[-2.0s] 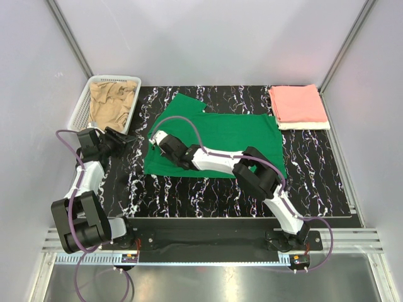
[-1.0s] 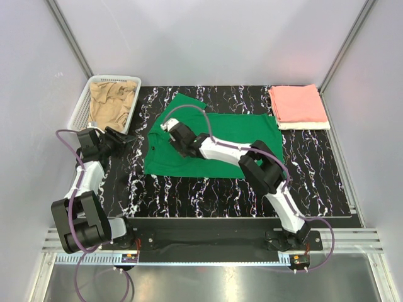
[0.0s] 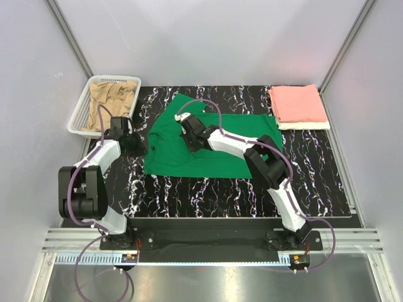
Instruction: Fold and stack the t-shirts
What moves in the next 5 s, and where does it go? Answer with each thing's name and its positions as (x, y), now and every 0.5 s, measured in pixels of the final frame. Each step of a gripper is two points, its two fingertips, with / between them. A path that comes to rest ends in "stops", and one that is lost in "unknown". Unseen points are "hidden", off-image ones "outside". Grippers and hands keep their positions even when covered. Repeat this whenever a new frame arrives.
green t-shirt: (213, 142) (213, 142) (213, 142) (213, 142) (213, 142) (212, 143) (209, 146) (205, 148) stops
robot's left gripper: (146, 153)/(146, 153) (145, 159)/(145, 159) (144, 160)/(144, 160) (141, 161)/(141, 161) (153, 139)/(154, 139) (162, 163)/(163, 163) (155, 168)/(157, 168) (149, 174)/(152, 173) (145, 118)/(153, 116) (151, 108)/(158, 108) (152, 116)/(160, 115)
robot's right gripper: (192, 147)/(192, 147) (192, 147)/(192, 147) (196, 145)/(196, 145) (196, 145)/(200, 144) (235, 143)/(236, 144) (275, 162)/(276, 162) (283, 177)/(285, 178) (284, 178)/(286, 181) (274, 133)/(280, 138) (267, 114)/(273, 115) (266, 117)/(272, 118)

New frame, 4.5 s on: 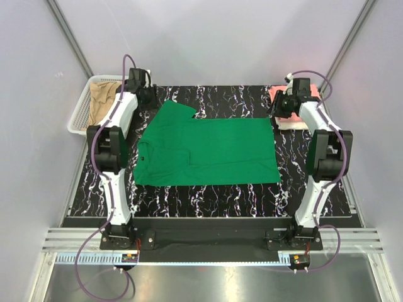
green t-shirt: (205, 148) (205, 148) (205, 148) (205, 149) (206, 149) (206, 150) (206, 154) (207, 158) stops
robot's left gripper: (151, 109)/(158, 108) (152, 116)/(160, 115) (148, 118)/(155, 117) (156, 118)/(156, 118) (155, 108)/(155, 108) (151, 118)/(151, 118) (147, 123)/(147, 123) (147, 140)/(147, 140) (149, 148)/(149, 148) (147, 144)/(151, 143) (145, 139)/(151, 137)
robot's right gripper: (267, 113)/(273, 115) (266, 117)/(272, 118) (265, 118)/(269, 118) (267, 118)/(267, 118) (268, 115)/(268, 115) (273, 121)/(273, 121) (277, 124)/(277, 124) (276, 134)/(276, 134) (275, 145)/(278, 146) (252, 134)/(258, 136) (196, 125)/(203, 125)

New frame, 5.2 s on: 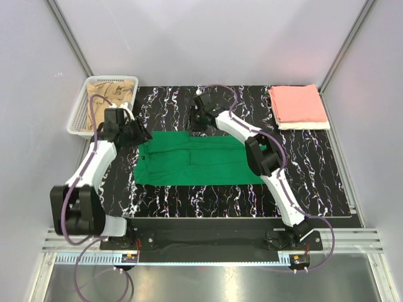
robot's left gripper: (145, 140)/(151, 138) (145, 138)/(151, 136) (143, 137)/(149, 135) (141, 141)/(148, 138) (144, 151)/(152, 147) (153, 158)/(162, 152) (149, 161)/(157, 156) (152, 167)/(158, 162) (151, 163)/(156, 159) stops
robot's right gripper: (186, 129)/(193, 130) (184, 132)/(189, 132) (185, 129)/(185, 129) (185, 150)/(185, 150) (181, 148)/(181, 148) (183, 164)/(185, 162) (191, 150)/(195, 148) (231, 140)/(236, 141) (243, 144)/(248, 146) stops

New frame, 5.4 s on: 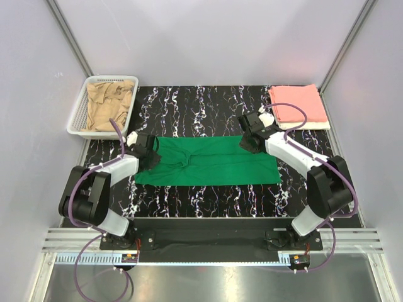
robot's left gripper: (156, 161)/(156, 161) (155, 157)/(155, 157) (153, 154)/(153, 154) (152, 155)/(152, 155) (152, 154)/(152, 154) (153, 153)/(153, 153) (153, 153)/(153, 153) (153, 153)/(153, 153) (153, 153)/(153, 153) (154, 150)/(154, 150) (151, 145)/(151, 145)
robot's right gripper: (243, 146)/(248, 148) (252, 148)/(257, 153) (272, 155)/(275, 160) (274, 151)/(276, 156) (275, 151)/(277, 155) (277, 152)/(277, 152) (277, 148)/(278, 151) (274, 142)/(276, 147) (272, 148)/(274, 154) (273, 151)/(273, 151) (275, 147)/(275, 147)

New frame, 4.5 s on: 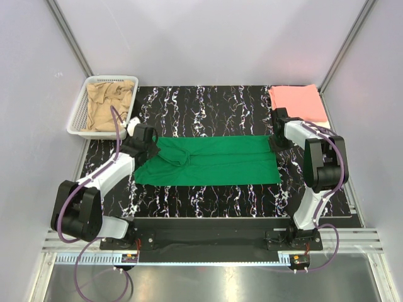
robot's left gripper: (154, 150)/(154, 150) (151, 145)/(151, 145) (149, 146)/(149, 146) (149, 159)/(149, 159) (149, 159)/(149, 159) (150, 167)/(150, 167) (151, 169)/(151, 169) (150, 170)/(155, 168) (143, 169)/(149, 165) (146, 169)/(151, 166) (149, 167)/(149, 167)
robot's right gripper: (273, 151)/(273, 151) (275, 147)/(275, 147) (275, 150)/(275, 150) (275, 156)/(275, 156) (276, 153)/(276, 153) (275, 158)/(275, 158) (273, 153)/(276, 157) (228, 140)/(237, 146) (188, 153)/(193, 155) (178, 164)/(184, 167) (179, 165)/(185, 168)

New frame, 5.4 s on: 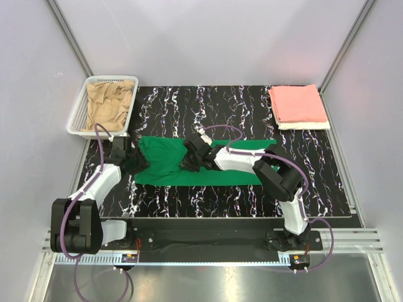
robot's left gripper: (143, 169)/(149, 165) (144, 174)/(150, 171) (146, 173)/(149, 172) (147, 165)/(147, 165) (148, 167)/(148, 167) (150, 179)/(150, 179) stops
robot's right gripper: (181, 167)/(181, 167) (181, 166)/(181, 166) (181, 164)/(181, 164) (181, 162)/(181, 162) (184, 163)/(184, 163) (189, 168)/(189, 168) (190, 171)/(196, 172) (189, 172)/(194, 172) (190, 174)/(190, 174) stops

